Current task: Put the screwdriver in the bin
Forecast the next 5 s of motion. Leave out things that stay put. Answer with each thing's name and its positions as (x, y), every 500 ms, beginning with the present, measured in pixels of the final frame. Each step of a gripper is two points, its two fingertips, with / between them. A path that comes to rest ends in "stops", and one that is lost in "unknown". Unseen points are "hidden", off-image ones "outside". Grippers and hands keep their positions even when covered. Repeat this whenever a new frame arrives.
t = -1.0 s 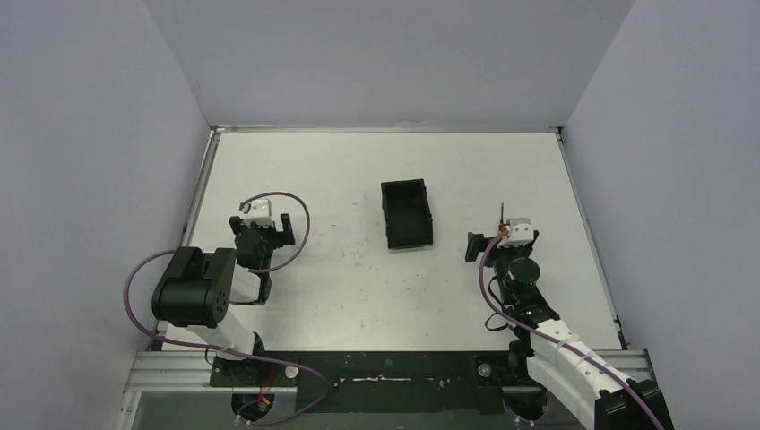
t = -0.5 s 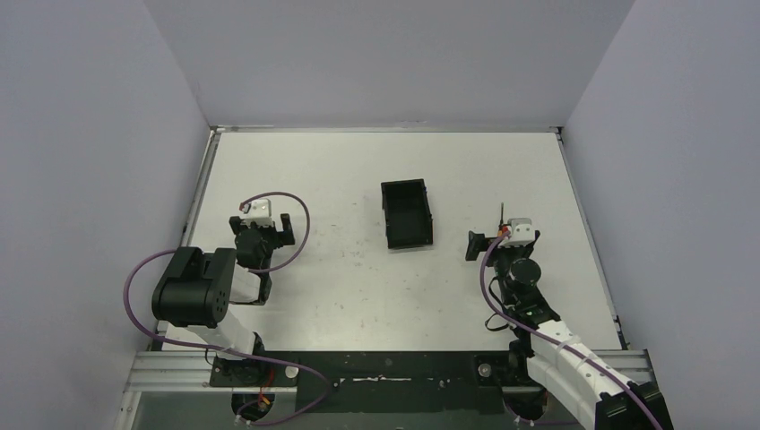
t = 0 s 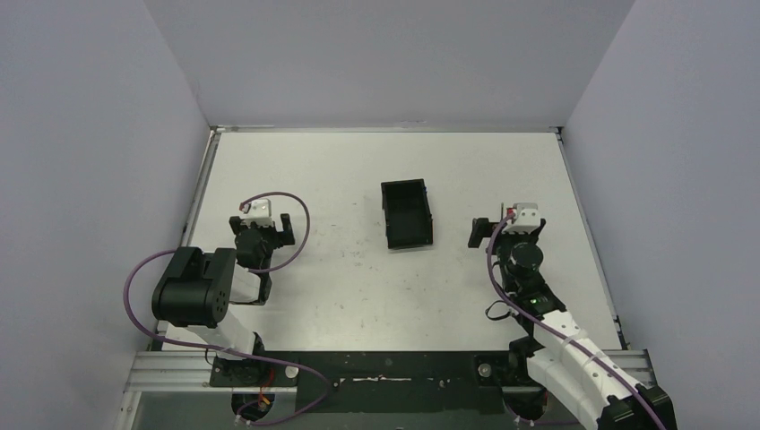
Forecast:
orange-handled screwdriver: (501, 227) (501, 227) (501, 227) (501, 227) (501, 227) (502, 225) (500, 210) (471, 169) (426, 174) (407, 191) (406, 200)
right gripper: (473, 246)/(530, 245) (482, 208)/(542, 214) (484, 217)/(538, 220) (485, 226)/(534, 228) (488, 231)/(529, 233) (497, 234)/(507, 234) (495, 220)/(506, 220) (469, 186)/(481, 185) (429, 191)/(440, 187) (413, 206)/(423, 200) (412, 213)/(421, 208)

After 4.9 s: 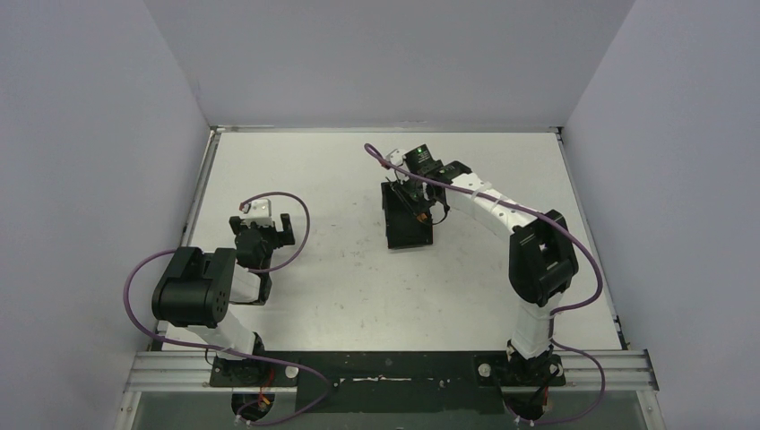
orange-handled screwdriver: (406, 200) (405, 203) (405, 208) (405, 213) (407, 216) stops
right gripper: (412, 213)/(422, 207) (411, 216)/(421, 210) (411, 220)/(420, 214) (409, 224)/(419, 218) (407, 225)/(423, 216) (403, 200)/(441, 189) (437, 183)/(491, 177) (490, 179)/(549, 181) (490, 184)/(549, 185) (487, 187)/(547, 188) (487, 195)/(546, 196)

